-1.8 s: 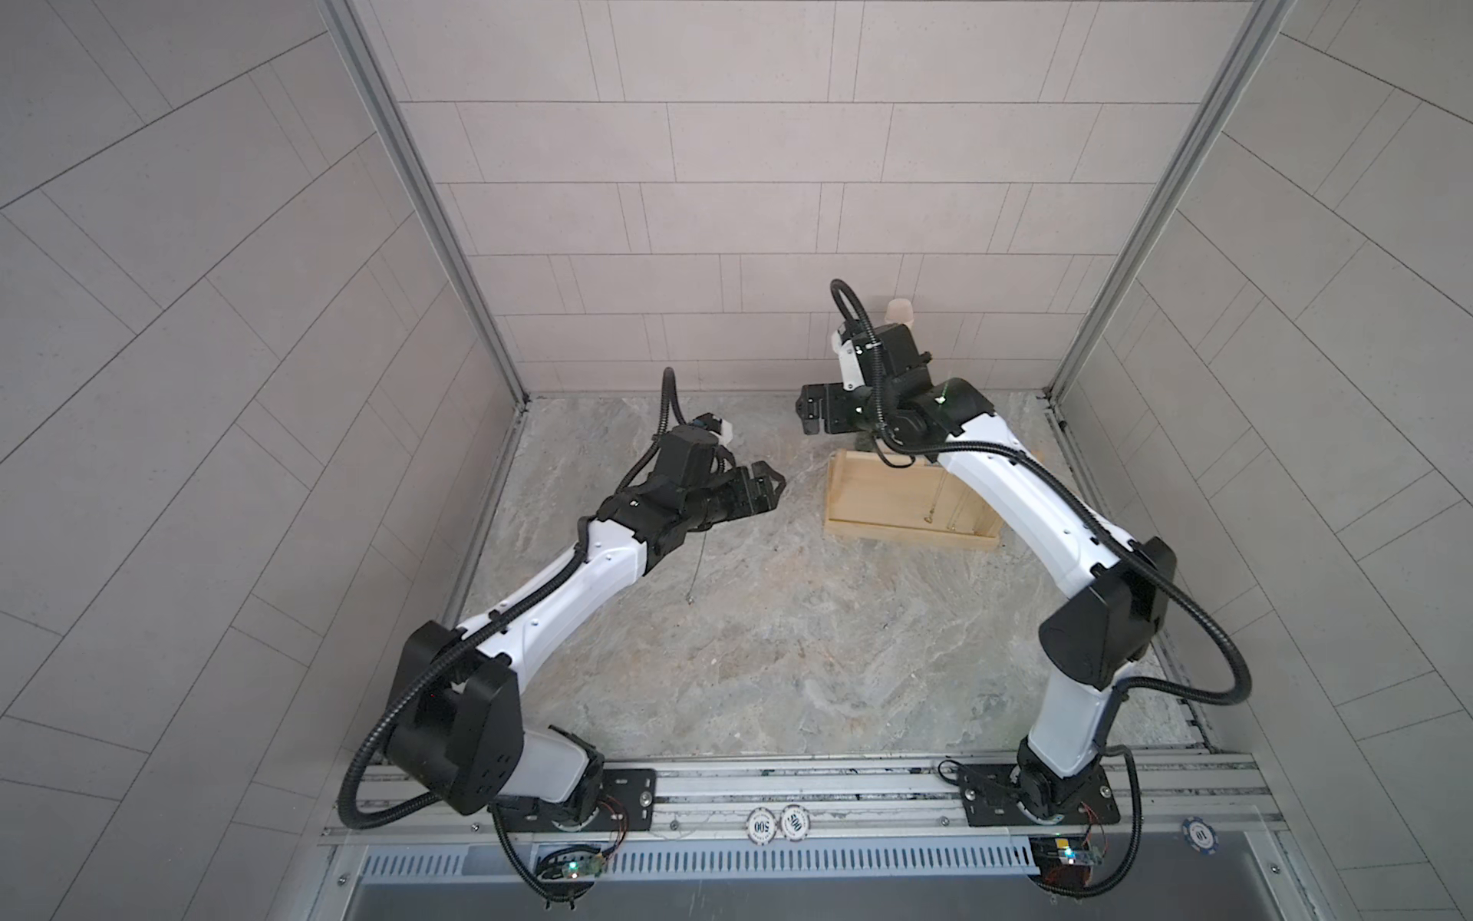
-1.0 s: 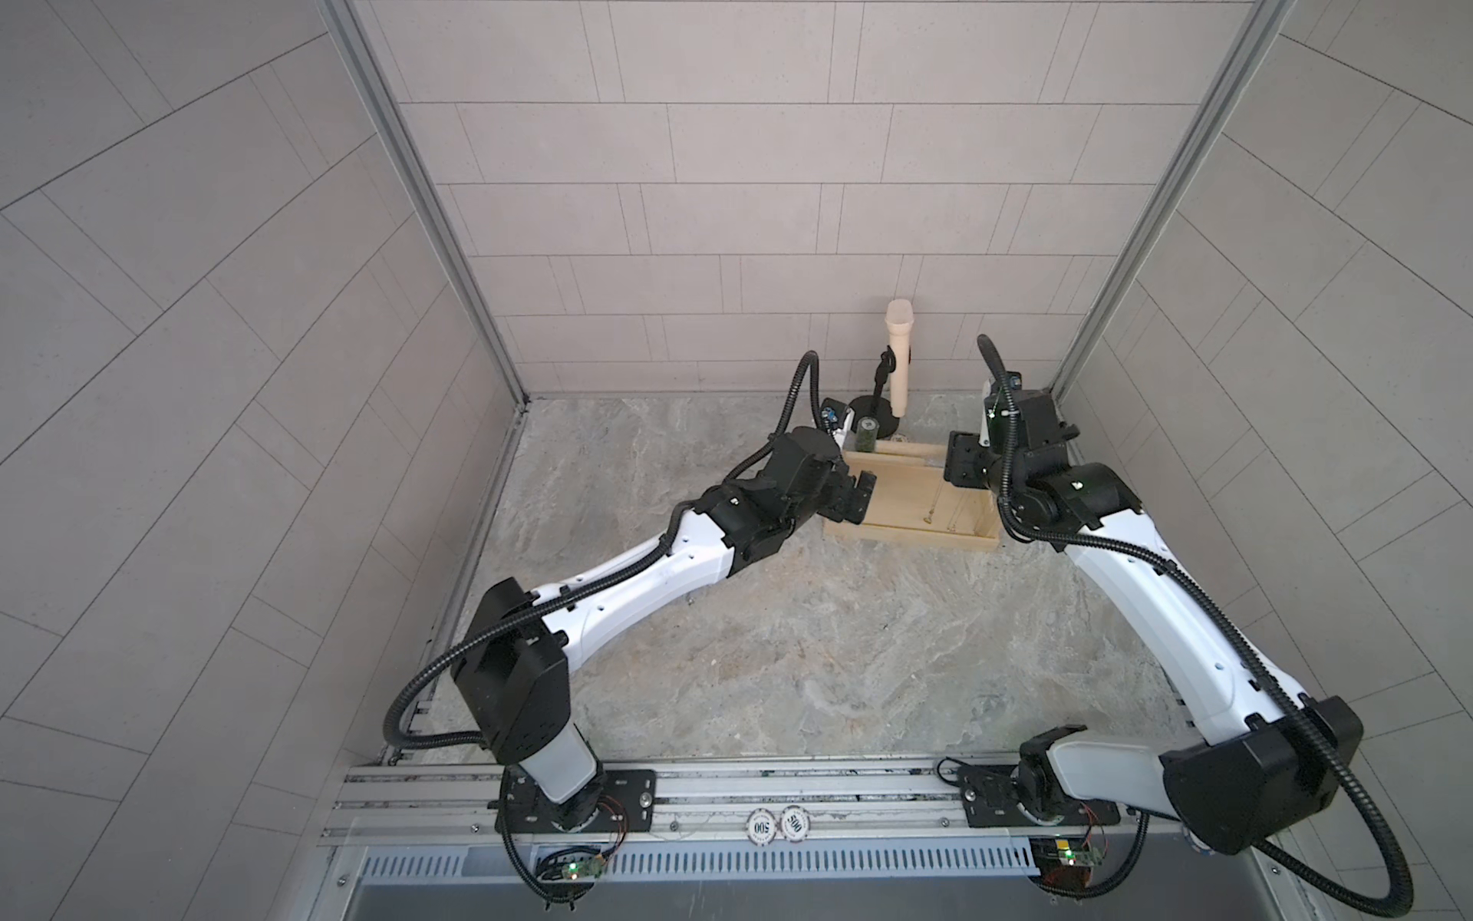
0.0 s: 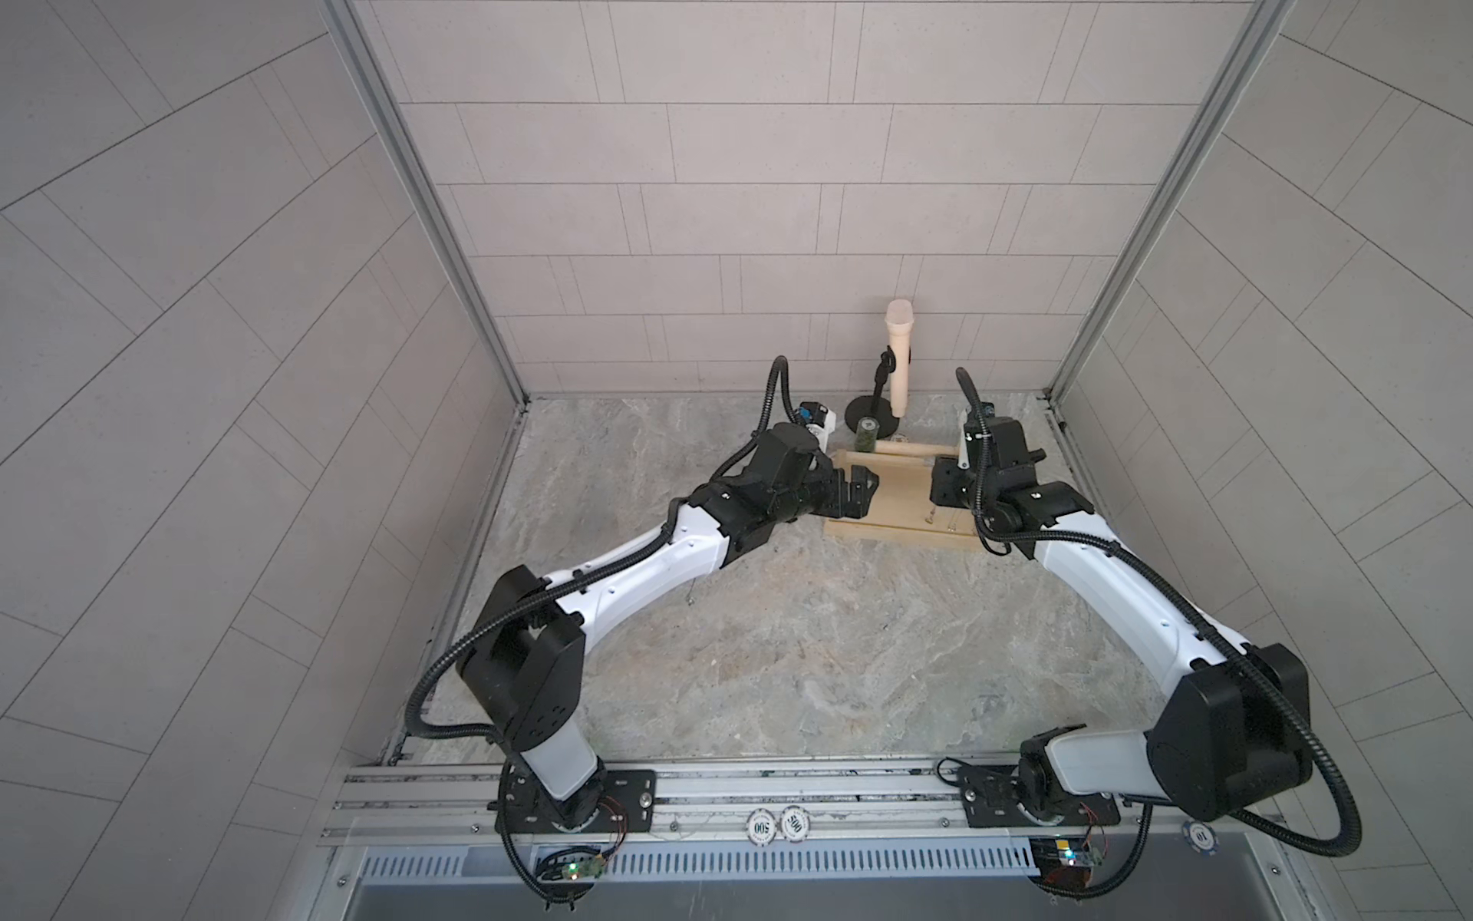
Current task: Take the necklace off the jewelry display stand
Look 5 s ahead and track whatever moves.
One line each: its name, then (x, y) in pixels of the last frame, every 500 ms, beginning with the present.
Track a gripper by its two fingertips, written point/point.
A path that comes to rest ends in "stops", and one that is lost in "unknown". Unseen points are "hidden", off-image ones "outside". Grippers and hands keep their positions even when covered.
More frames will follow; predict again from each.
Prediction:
thin chain necklace: (934, 488) (936, 485) (935, 484) (930, 484) (916, 474) (893, 459) (864, 446) (839, 440) (819, 436) (807, 439) (805, 440)
left gripper: (870, 502)/(877, 477) (867, 498)/(870, 478) (864, 495)/(863, 480) (861, 495)/(858, 484) (849, 493)/(847, 484) (834, 484)/(832, 475) (832, 481)/(831, 472) (834, 475)/(835, 465) (826, 459)/(828, 448) (817, 450)/(819, 441) (812, 451)/(814, 443)
right gripper: (930, 500)/(934, 477) (930, 495)/(933, 479) (928, 492)/(930, 482) (923, 490)/(923, 484) (911, 479)/(911, 472) (890, 458)/(890, 451) (864, 438)/(864, 431) (838, 425)/(837, 418) (815, 422)/(813, 415) (805, 425)/(802, 418) (803, 427)/(801, 420)

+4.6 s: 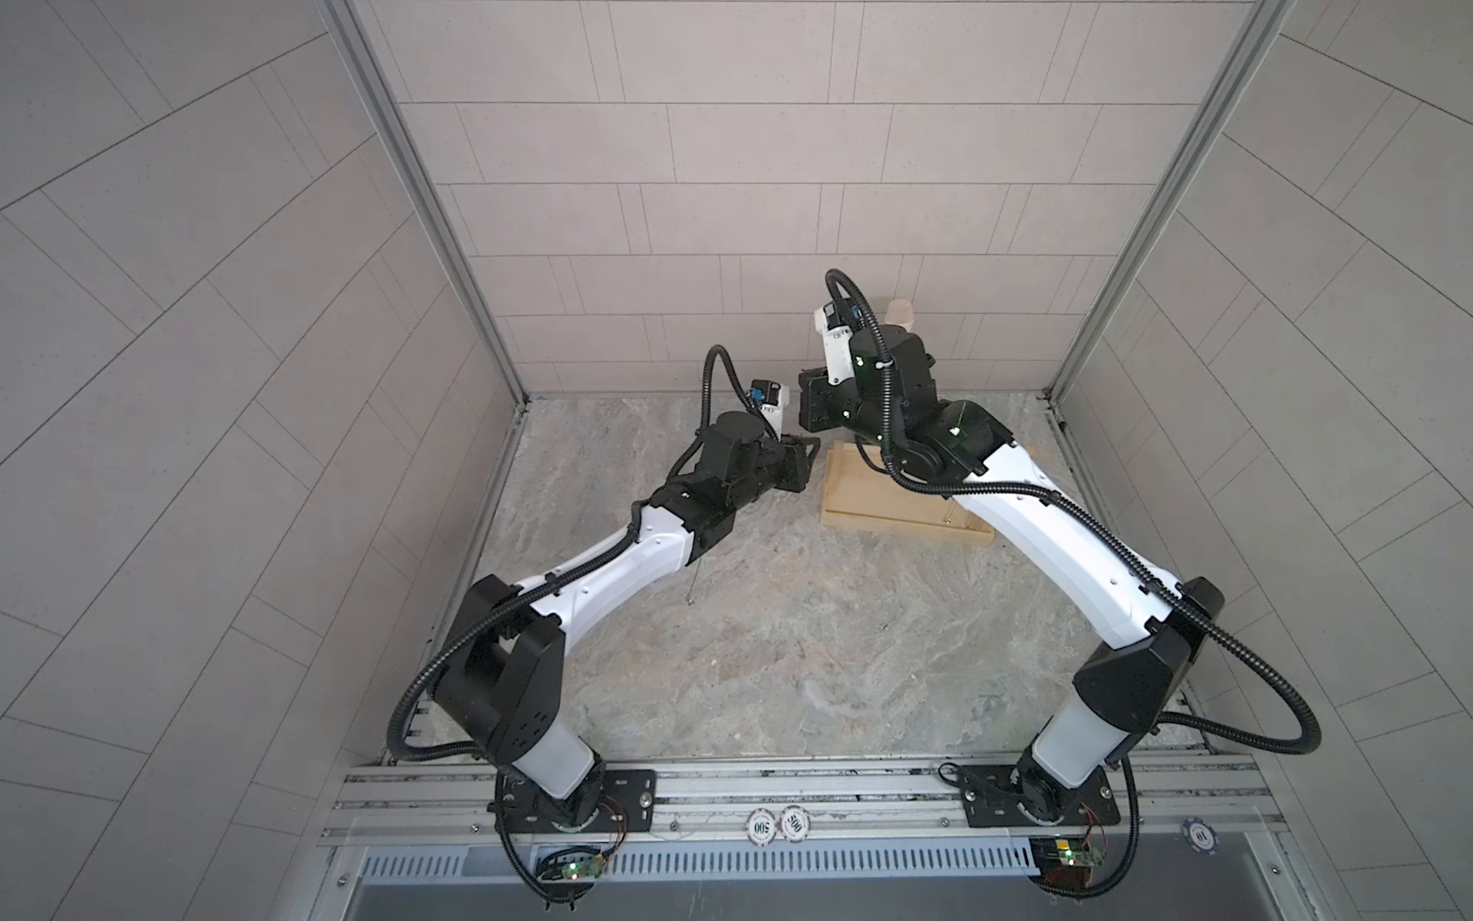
thin chain necklace: (806, 440) (805, 441) (804, 441) (803, 442) (803, 442) (803, 444) (802, 449) (799, 457) (773, 500) (752, 529) (739, 546)
left gripper: (815, 449)/(817, 440) (811, 451)/(813, 444) (808, 454)/(809, 448) (806, 456)/(806, 451) (806, 456)/(806, 451) (806, 458)/(806, 454) (802, 469)/(801, 464) (797, 482)/(794, 478) (769, 532)/(766, 525) (749, 565)/(748, 558) (738, 583)/(737, 576)
right gripper: (803, 426)/(801, 419) (803, 427)/(801, 420) (803, 428)/(801, 421) (803, 429)/(801, 422) (803, 431)/(801, 424) (803, 431)/(801, 424) (803, 434)/(801, 427) (802, 440)/(799, 433) (780, 474)/(778, 467) (757, 501)/(755, 494) (743, 516)/(741, 509)

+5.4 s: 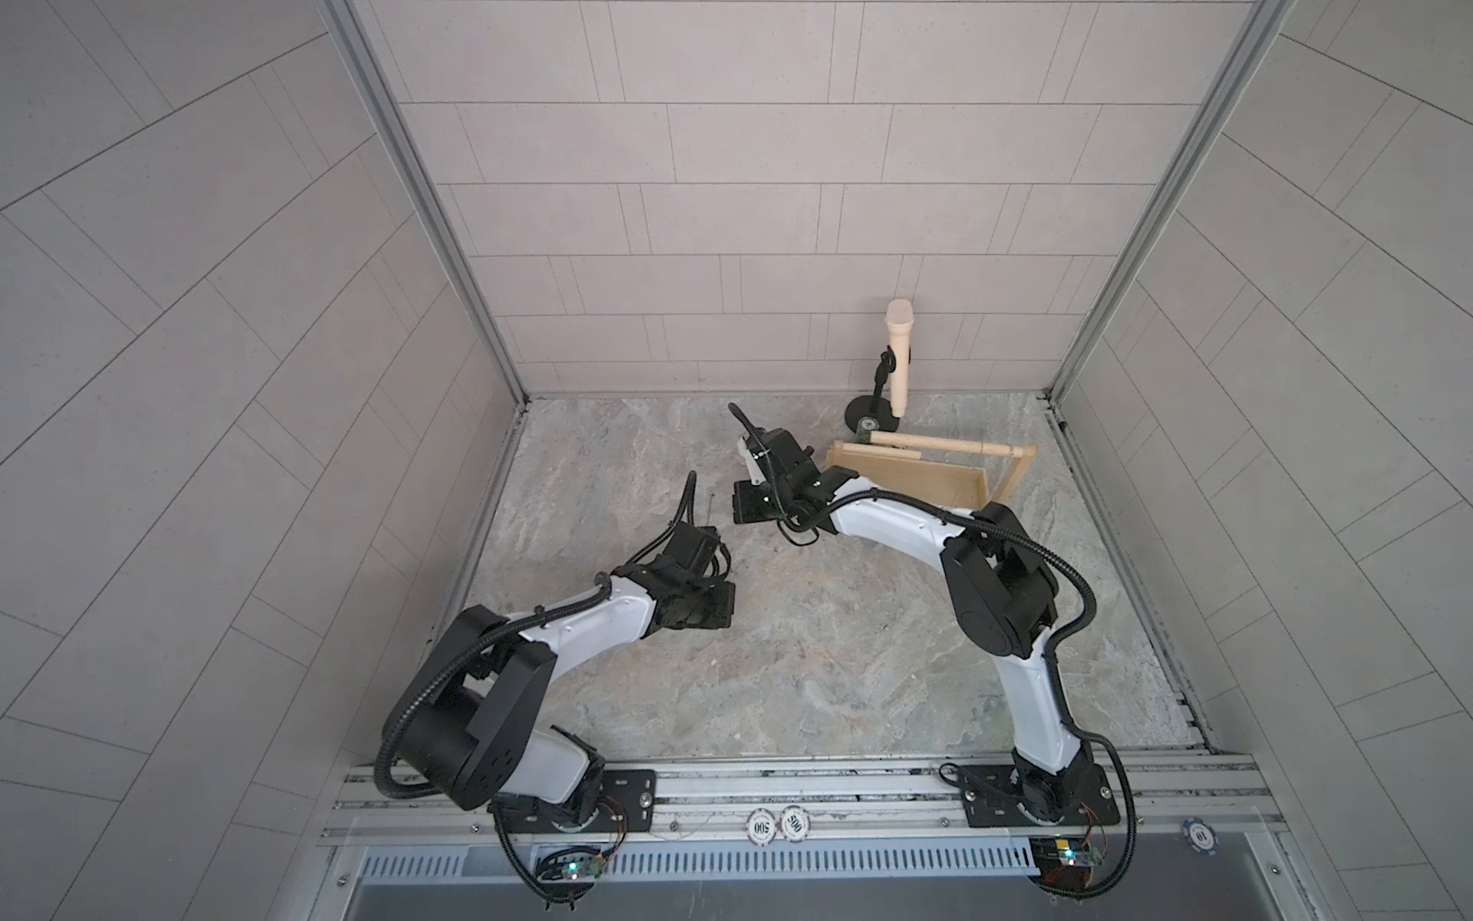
left gripper: (734, 589)/(732, 583) (732, 585)/(730, 578) (731, 585)/(731, 578) (729, 585)/(729, 578) (726, 587)/(723, 579) (717, 585)/(712, 575) (711, 572)/(700, 558) (723, 557)/(702, 541) (725, 557)/(702, 541) (728, 557)/(705, 541) (741, 553)/(718, 536)

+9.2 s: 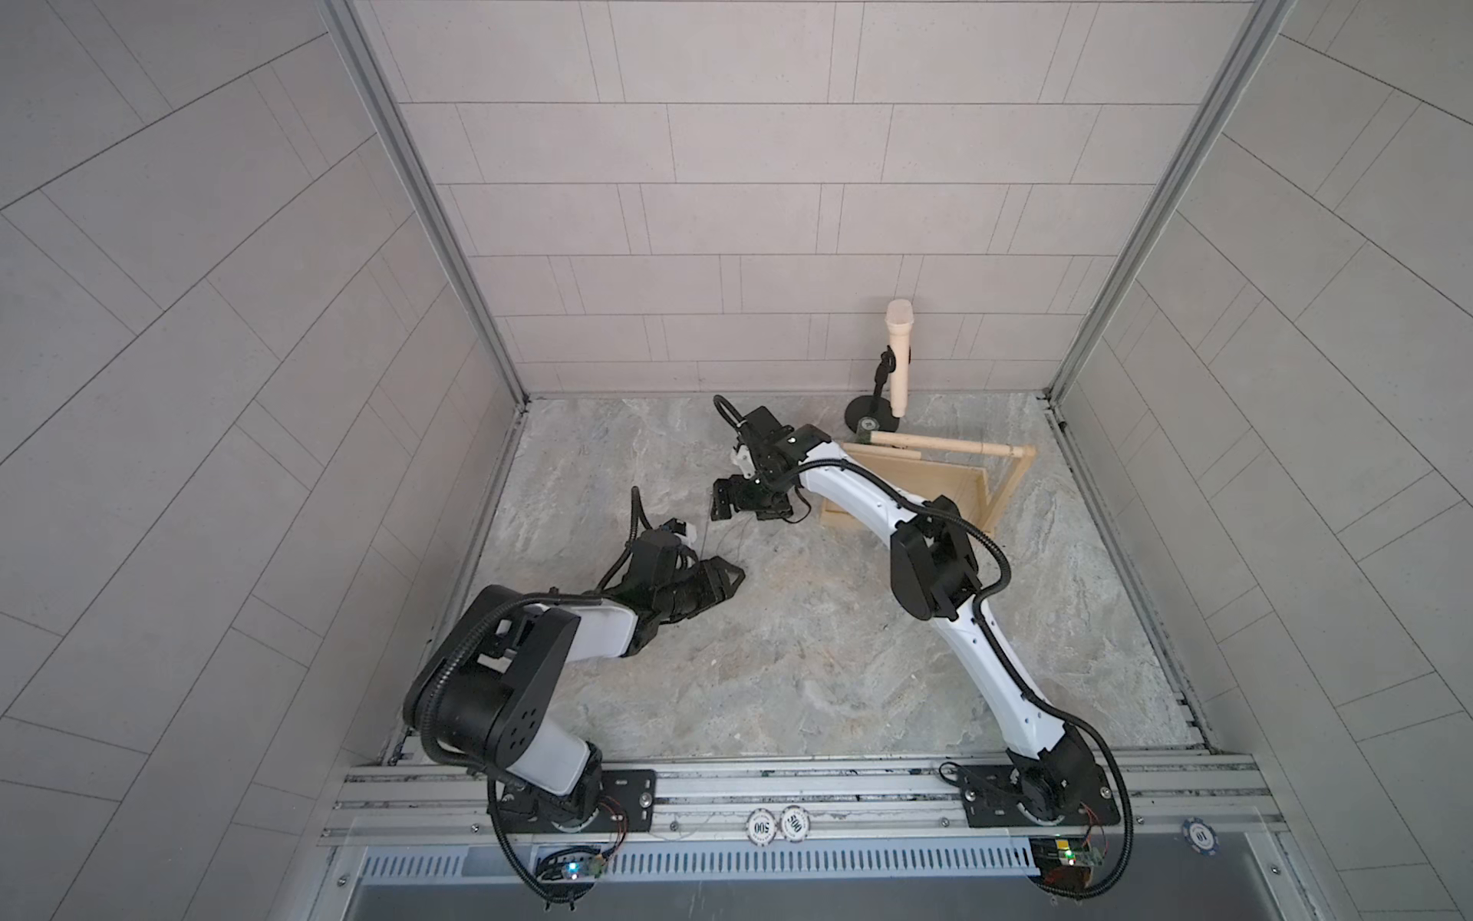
right gripper: (714, 520)/(714, 497) (710, 515)/(712, 492) (706, 509)/(710, 486) (700, 515)/(703, 490) (697, 523)/(699, 497) (698, 516)/(701, 492) (690, 501)/(696, 478) (686, 496)/(693, 473) (687, 503)/(693, 480) stops

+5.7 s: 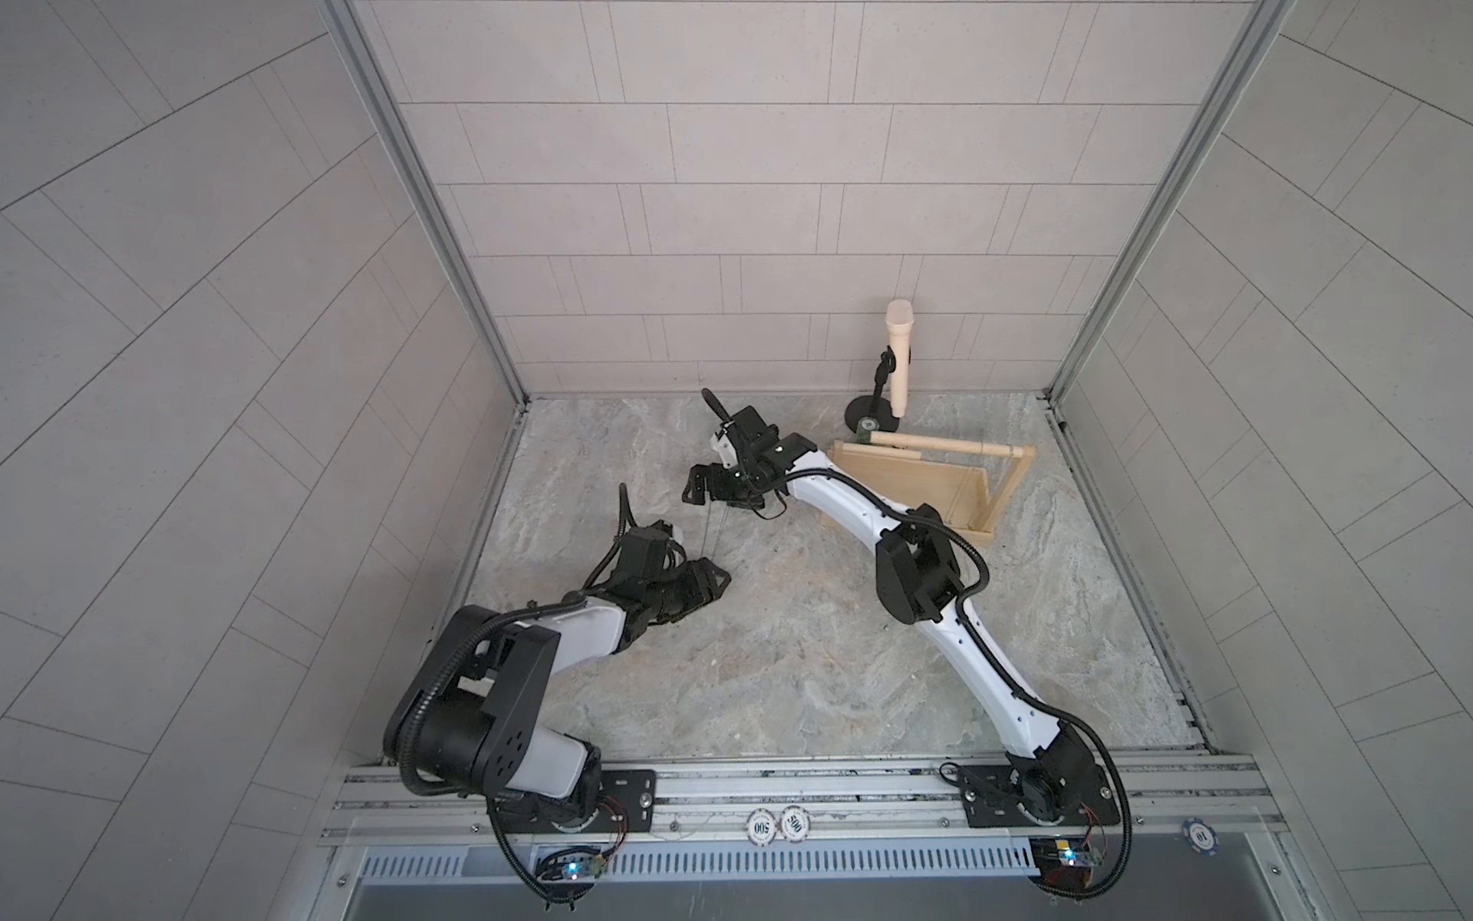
left gripper: (732, 576)/(707, 560) (734, 576)/(709, 558) (736, 573)/(710, 554) (737, 567)/(712, 549) (747, 554)/(721, 536) (799, 532)/(791, 508) (851, 522)/(864, 488) (859, 519)/(871, 486) (866, 516)/(878, 484) stops
right gripper: (684, 502)/(691, 479) (685, 496)/(692, 473) (687, 493)/(694, 470) (688, 488)/(695, 465) (694, 460)/(700, 438) (793, 449)/(796, 423) (906, 468)/(907, 434) (926, 480)/(931, 449) (947, 493)/(955, 464) (954, 486)/(964, 458) (957, 480)/(968, 452)

